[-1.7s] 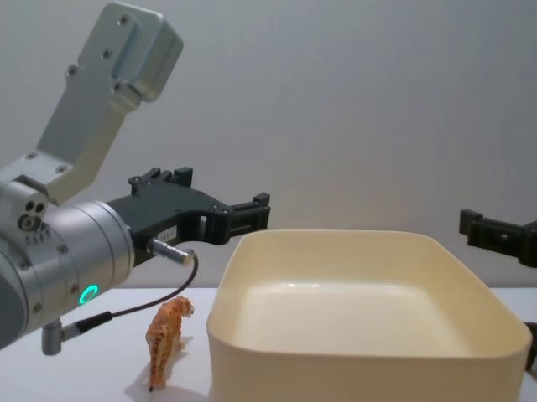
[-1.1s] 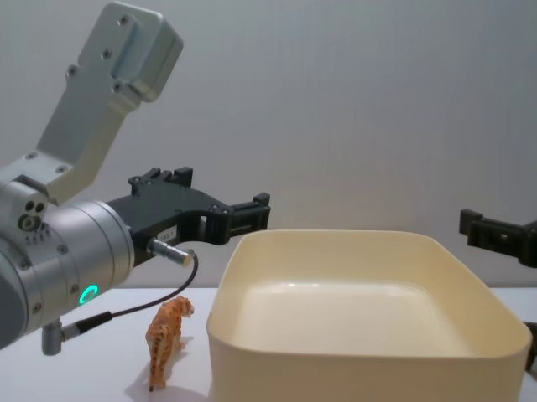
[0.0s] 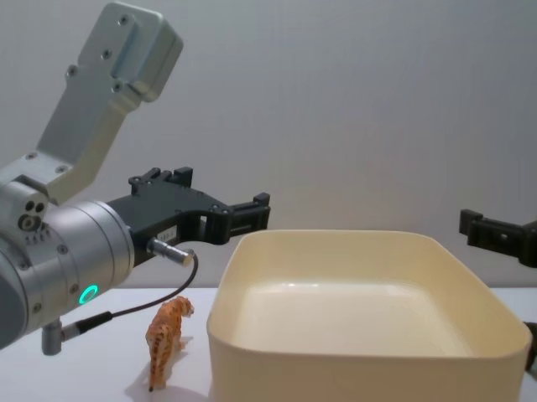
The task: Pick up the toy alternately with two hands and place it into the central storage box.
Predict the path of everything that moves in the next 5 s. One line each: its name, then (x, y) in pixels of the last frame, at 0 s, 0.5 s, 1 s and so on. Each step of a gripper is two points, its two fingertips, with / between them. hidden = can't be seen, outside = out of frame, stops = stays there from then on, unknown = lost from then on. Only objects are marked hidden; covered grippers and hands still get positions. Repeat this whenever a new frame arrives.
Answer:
right gripper: (466, 221)/(535, 209) (481, 227)/(535, 216) (496, 234)/(535, 222) outside outside outside outside outside outside outside outside

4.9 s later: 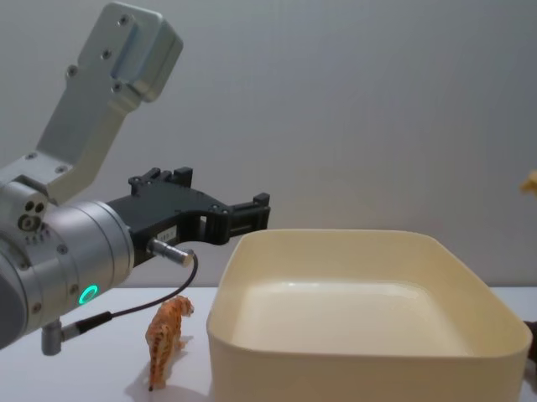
yellow toy lioness: (533, 183) (465, 230) (398, 277) (344, 315) stops
right gripper: outside outside outside (356, 187)/(406, 176) (419, 210)/(453, 199) (482, 234)/(500, 222) (532, 252)/(535, 240) outside outside outside outside

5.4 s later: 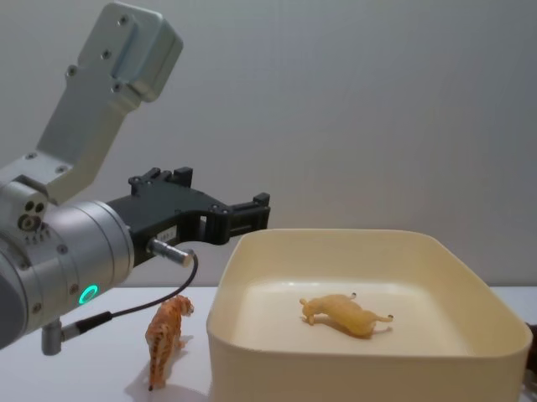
yellow toy lioness: (344, 315) (344, 315) (344, 315) (332, 312) (320, 310) stops
black toy animal: (534, 348) (529, 322) (529, 240) (486, 287) (443, 333) (436, 342) stops
left gripper: (185, 174)/(263, 201) (185, 174)/(263, 201) (185, 174)/(263, 201) (185, 174)/(263, 201) (185, 174)/(263, 201) (185, 174)/(263, 201) (185, 174)/(263, 201) (172, 188)/(250, 214) (150, 212)/(229, 236) (129, 236)/(207, 258) (106, 269)/(183, 290)
right gripper: outside outside outside outside (385, 189)/(430, 180) (392, 181)/(445, 172) (425, 179)/(485, 170) (452, 183)/(513, 174) (465, 188)/(524, 179) (478, 193)/(535, 183) (481, 193)/(535, 184)

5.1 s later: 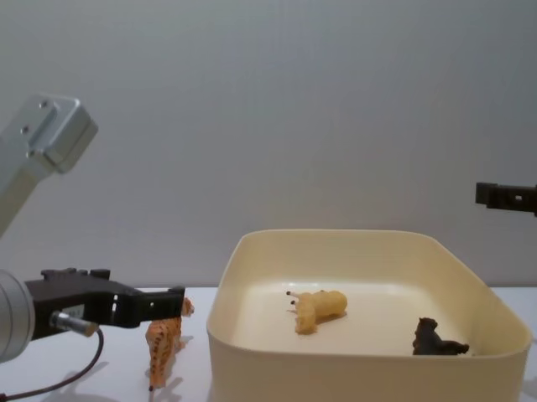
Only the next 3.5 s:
orange striped toy tiger: (168, 338) (168, 338) (168, 338) (163, 337) (159, 330) (166, 283) (206, 228) (265, 233)
left gripper: (102, 276)/(178, 296) (112, 293)/(185, 313) (116, 315)/(187, 332) (127, 328)/(179, 340) (146, 332)/(167, 338) (155, 290)/(175, 296) (195, 236)/(214, 241) (247, 208)/(273, 219)

